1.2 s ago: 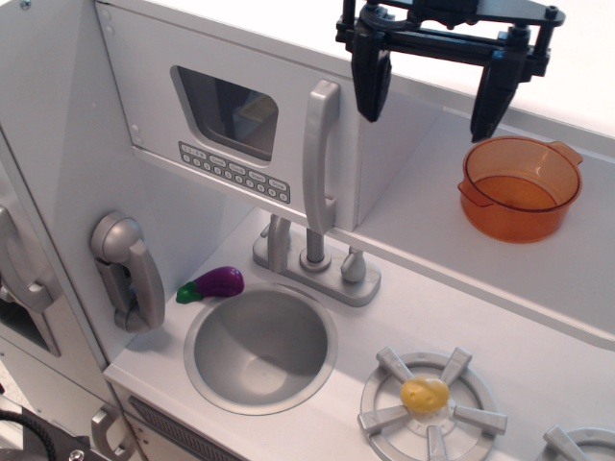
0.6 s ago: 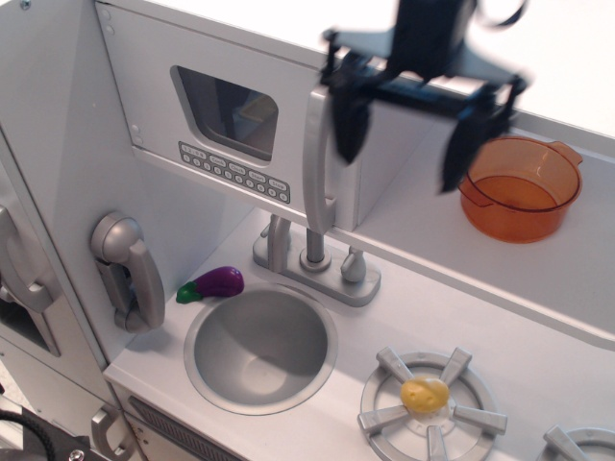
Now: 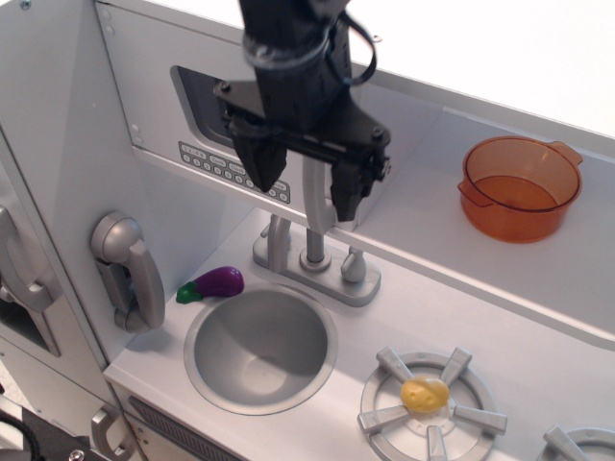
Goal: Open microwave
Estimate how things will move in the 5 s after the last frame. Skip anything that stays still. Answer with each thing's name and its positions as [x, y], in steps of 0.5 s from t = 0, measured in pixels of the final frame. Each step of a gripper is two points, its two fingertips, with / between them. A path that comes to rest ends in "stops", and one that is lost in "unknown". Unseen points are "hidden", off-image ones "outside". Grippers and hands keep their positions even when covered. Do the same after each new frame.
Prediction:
white microwave door: [235, 117] [235, 117] [235, 117] [235, 117] [235, 117] [235, 117] [227, 126] [211, 145] [212, 144] [204, 148] [164, 170]
black two-finger gripper: [264, 190]/[344, 221] [291, 187]/[363, 211] [306, 186]/[381, 207] [276, 172]/[357, 194] [267, 164]/[340, 185] [290, 163]/[343, 180] [266, 180]/[292, 189] [222, 209]/[254, 224] [291, 206]/[361, 234] [380, 196]/[474, 229] [281, 199]/[362, 233]

